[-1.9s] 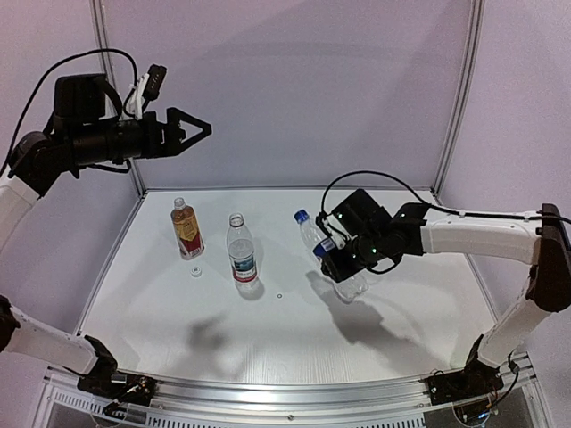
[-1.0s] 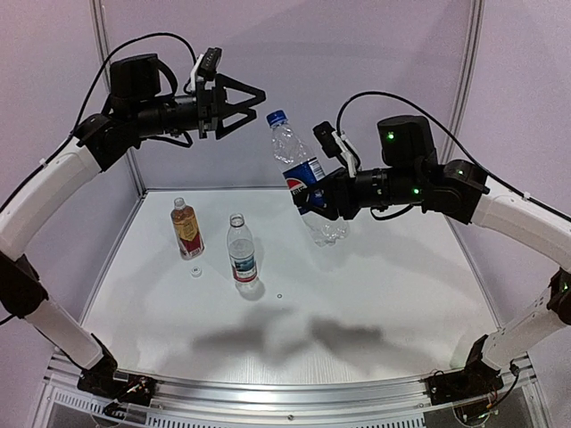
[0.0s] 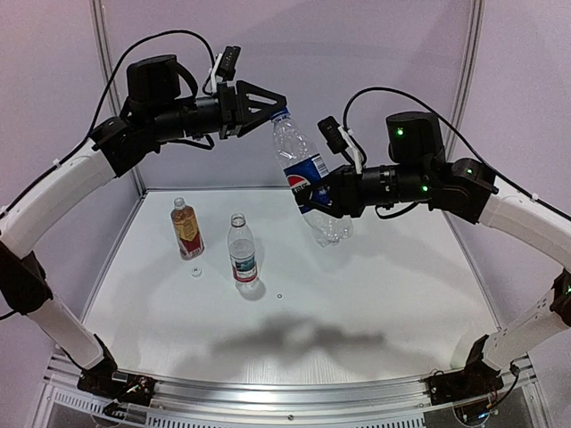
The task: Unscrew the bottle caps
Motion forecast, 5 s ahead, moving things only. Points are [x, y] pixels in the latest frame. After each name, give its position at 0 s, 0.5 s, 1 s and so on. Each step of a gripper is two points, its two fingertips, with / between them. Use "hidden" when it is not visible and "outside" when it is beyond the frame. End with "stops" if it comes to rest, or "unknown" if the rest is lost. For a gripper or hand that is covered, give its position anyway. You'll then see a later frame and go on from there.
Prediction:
clear Pepsi bottle with blue label: [309, 179] [311, 177] [316, 178] [310, 174] [302, 171] [293, 172] [290, 178] [294, 189] [299, 191] [282, 184] [275, 190]
blue bottle cap: [279, 113] [283, 111] [278, 125] [276, 112] [271, 101] [262, 98] [262, 109] [267, 132] [272, 132] [255, 114] [247, 121]
left gripper: [286, 102]/[277, 112] [290, 103]/[285, 110] [286, 116]/[279, 123] [258, 101]/[251, 113] [248, 90]/[245, 104] [260, 87]/[258, 100] [269, 99]/[264, 108] [274, 129]/[268, 135] [255, 116]/[234, 135] [237, 108]/[239, 123] [253, 108]/[249, 121]
right gripper: [295, 197]/[308, 183] [298, 194]/[310, 181] [305, 190]/[318, 176] [297, 191]/[310, 176] [288, 190]/[300, 175] [277, 191]/[291, 177] [275, 196]/[289, 182] [283, 204]/[295, 190] [288, 206]/[300, 193] [267, 203]/[281, 189] [261, 208]/[274, 194]

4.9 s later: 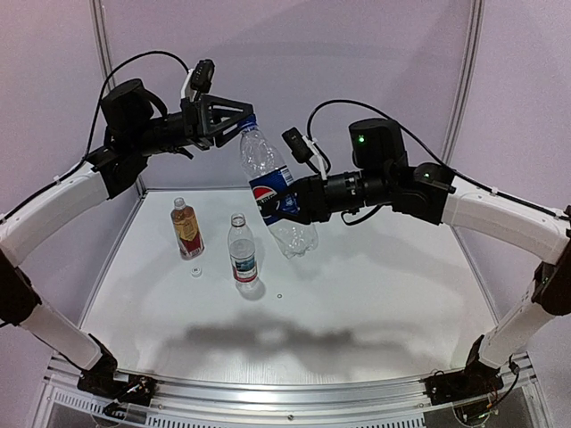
clear Pepsi bottle with blue label: [275, 191] [275, 184] [276, 185] [275, 183] [270, 182] [263, 184] [265, 185] [269, 192] [259, 192] stops
blue bottle cap: [247, 121] [249, 120] [249, 130] [250, 120] [246, 113] [239, 113] [239, 119] [237, 134] [228, 128] [224, 123] [229, 128]
left gripper: [252, 108]/[249, 121] [258, 109]/[253, 119] [259, 124]/[250, 132] [239, 108]/[233, 120] [232, 99]/[227, 114] [244, 102]/[239, 115] [240, 104]/[232, 115] [222, 109]/[203, 127] [221, 111]/[210, 125] [230, 113]/[226, 123] [243, 117]/[237, 126]
right gripper: [260, 210]/[274, 195] [262, 201]/[275, 187] [265, 201]/[277, 185] [263, 199]/[276, 185] [256, 200]/[270, 187] [248, 203]/[262, 189] [252, 202]/[265, 188] [259, 207]/[271, 192] [247, 210]/[260, 195] [240, 210]/[254, 195] [246, 208]/[258, 194]

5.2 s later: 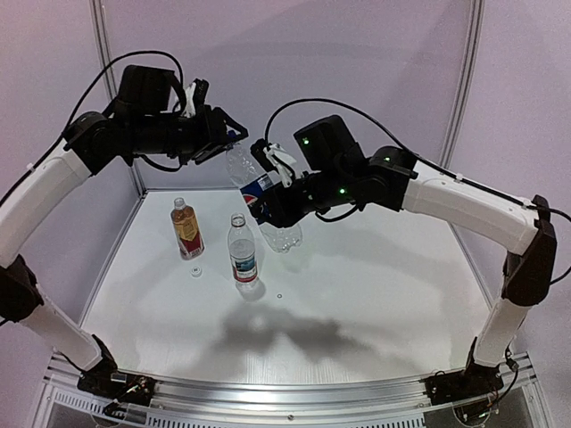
clear Pepsi bottle with blue label: [261, 196] [273, 208] [255, 199] [254, 199] [259, 200] [265, 205] [281, 207] [287, 228] [273, 216] [272, 218] [263, 212]
blue bottle cap: [230, 137] [239, 155] [224, 131] [225, 131] [228, 136] [225, 151] [245, 292] [201, 314] stops
left gripper: [247, 133]/[234, 144] [210, 111]/[186, 134] [224, 116]/[218, 131] [240, 116]/[237, 126] [248, 122]/[243, 132] [242, 141]/[232, 149] [229, 127]/[216, 143] [204, 151]/[181, 168] [224, 137]/[211, 152] [253, 150]/[249, 157] [244, 147]/[240, 153]
right gripper: [250, 210]/[263, 196] [265, 221]/[277, 206] [243, 218]/[256, 203] [241, 218]/[255, 203] [247, 217]/[259, 202] [257, 218]/[268, 203] [274, 220]/[286, 205] [280, 242]/[291, 227] [262, 234]/[275, 219] [260, 235]/[274, 220] [259, 236]/[284, 218]

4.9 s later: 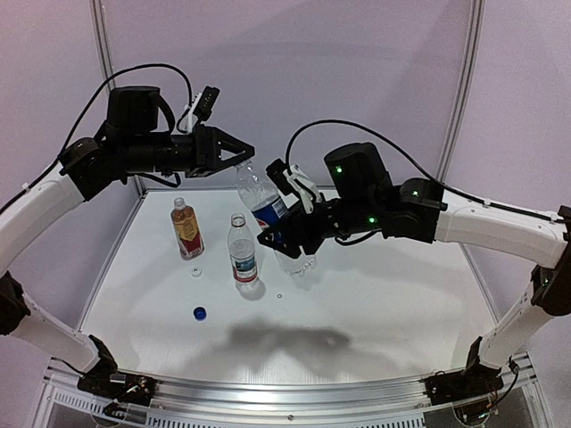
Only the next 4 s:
clear Pepsi bottle with blue label: [273, 217] [221, 194] [148, 235] [132, 261] [142, 260] [145, 259] stops
left gripper: [255, 150]/[251, 156] [199, 134]/[195, 139] [137, 185]/[132, 187] [126, 224]/[121, 226] [128, 223]/[122, 225] [133, 214]/[119, 217] [134, 204]/[113, 208] [113, 171]/[90, 176] [93, 144]/[71, 148]
right gripper: [258, 238]/[281, 219] [264, 227]/[293, 212] [283, 205]/[312, 196] [292, 205]/[321, 196] [294, 202]/[323, 194] [293, 202]/[321, 194] [294, 199]/[322, 191] [301, 156]/[329, 152] [308, 117]/[335, 117]

